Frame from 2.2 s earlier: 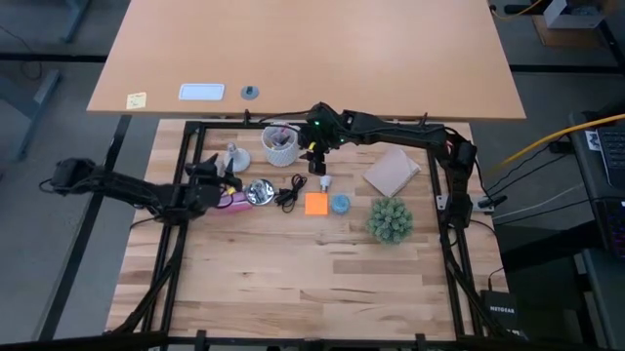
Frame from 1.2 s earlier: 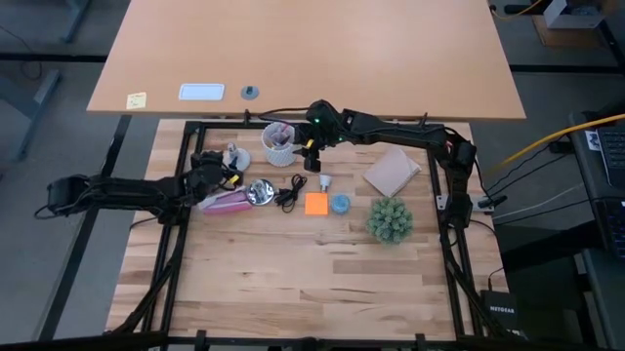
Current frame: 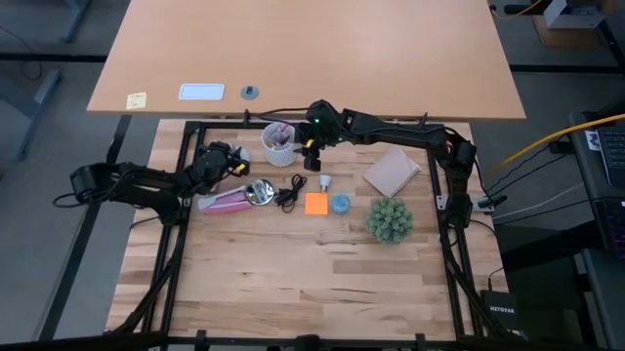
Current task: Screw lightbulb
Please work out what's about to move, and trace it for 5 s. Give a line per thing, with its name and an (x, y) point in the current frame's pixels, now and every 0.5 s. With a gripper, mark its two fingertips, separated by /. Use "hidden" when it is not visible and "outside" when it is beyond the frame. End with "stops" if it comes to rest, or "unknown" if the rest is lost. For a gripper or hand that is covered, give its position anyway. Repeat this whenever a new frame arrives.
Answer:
large white light bulb: (236, 157) (238, 154) (250, 168) (261, 183) (266, 198) (255, 203) (251, 204) (254, 205) stops
robot's left gripper: (233, 146)/(240, 148) (235, 141)/(242, 143) (252, 138)/(258, 144) (274, 169)/(278, 177) (274, 198)/(275, 207) (266, 208)/(264, 216) (266, 210)/(262, 215) (271, 210)/(265, 218) (270, 204)/(271, 213) (267, 210)/(277, 222) (270, 219)/(279, 221)
robot's right gripper: (295, 151)/(296, 143) (299, 150)/(300, 142) (316, 134)/(317, 125) (336, 150)/(336, 142) (333, 190)/(332, 182) (318, 200)/(316, 192) (310, 206)/(307, 198) (310, 206)/(307, 197) (310, 204)/(308, 196) (308, 197)/(306, 188) (306, 190)/(303, 181)

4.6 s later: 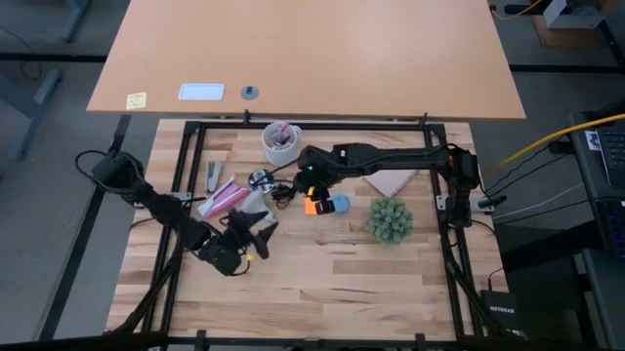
large white light bulb: (257, 206) (257, 206) (256, 205) (255, 203) (254, 202) (253, 202) (255, 200) (267, 194) (252, 176) (244, 167) (243, 166)
robot's left gripper: (269, 212)/(278, 222) (269, 219)/(277, 219) (262, 220)/(270, 214) (260, 210)/(268, 202) (252, 211)/(261, 203) (250, 210)/(260, 203) (257, 208)/(263, 204) (273, 201)/(279, 199) (260, 177)/(266, 177) (252, 167)/(260, 169) (250, 166)/(258, 168)
robot's right gripper: (305, 197)/(303, 188) (308, 187)/(306, 179) (308, 183)/(306, 175) (309, 185)/(307, 177) (310, 185)/(308, 177) (310, 185)/(308, 177) (309, 185)/(307, 177) (301, 178)/(300, 170) (288, 190)/(288, 182) (294, 210)/(293, 202) (300, 229)/(299, 222)

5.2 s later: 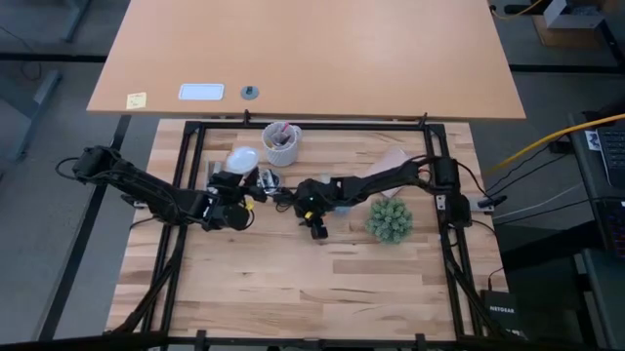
large white light bulb: (242, 165) (237, 163) (237, 162) (236, 161) (236, 161) (237, 164) (250, 172) (269, 178) (275, 179) (273, 179) (268, 171)
round chrome lamp base: (269, 181) (267, 181) (267, 183) (270, 186) (275, 199) stops
bundled black power cord: (288, 196) (288, 196) (289, 198) (290, 201) (299, 213) stops
orange sticky note pad: (316, 204) (316, 204) (317, 205) (319, 208) (327, 216) stops
robot's left gripper: (248, 164)/(256, 166) (243, 160)/(252, 162) (241, 159)/(250, 161) (241, 159)/(250, 161) (241, 159)/(250, 161) (242, 161)/(251, 163) (251, 170)/(260, 174) (276, 177)/(284, 183) (278, 176)/(285, 182) (277, 176)/(285, 183) (262, 168)/(270, 175)
robot's right gripper: (300, 225)/(298, 217) (284, 202)/(284, 193) (286, 191)/(286, 183) (294, 213)/(292, 205) (301, 221)/(299, 213) (300, 190)/(299, 181) (313, 137)/(316, 128) (295, 161)/(294, 152) (292, 171)/(290, 162) (288, 178)/(286, 170) (287, 171)/(286, 162)

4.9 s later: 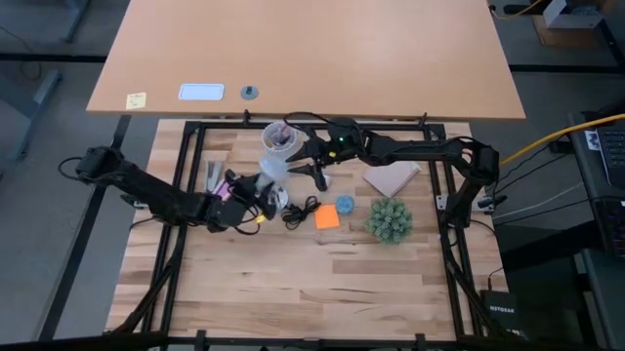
large white light bulb: (270, 172) (256, 170) (252, 171) (260, 176) (263, 179) (260, 180) (263, 177) stops
robot's left gripper: (266, 171)/(274, 178) (242, 164)/(250, 170) (248, 173)/(255, 178) (260, 180)/(266, 185) (264, 183)/(270, 189) (267, 180)/(274, 186) (271, 176)/(277, 182) (271, 176)/(277, 182) (278, 177)/(284, 182) (277, 177)/(283, 183) (274, 180)/(280, 186)
robot's right gripper: (288, 173)/(286, 164) (287, 167)/(287, 158) (290, 170)/(290, 161) (285, 178)/(285, 169) (279, 174)/(278, 166) (276, 183)/(275, 174) (277, 181)/(277, 172) (283, 169)/(283, 160) stops

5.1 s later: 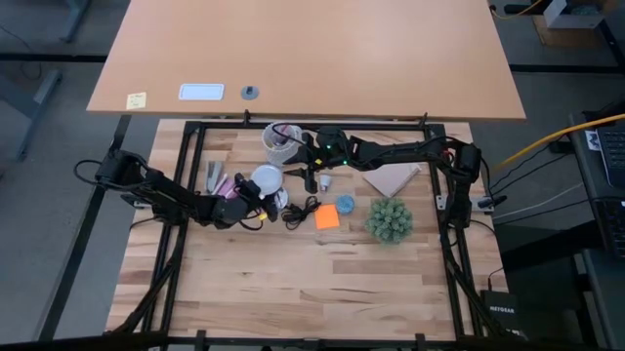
robot's right gripper: (284, 172)/(284, 164) (282, 169)/(282, 160) (282, 169)/(282, 160) (276, 173)/(276, 164) (273, 184)/(272, 175) stops

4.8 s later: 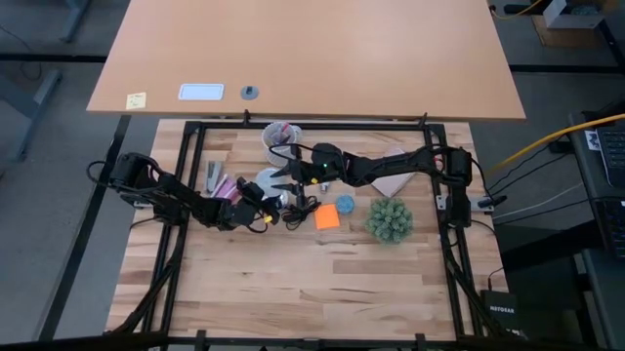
robot's left gripper: (272, 183)/(281, 192) (272, 187)/(281, 198) (268, 185)/(277, 196) (263, 192)/(271, 203) (262, 204)/(268, 216) (265, 207)/(268, 213) (266, 202)/(267, 203) (262, 197)/(262, 197) (260, 194)/(260, 194) (259, 200)/(259, 201) (265, 204)/(265, 204)

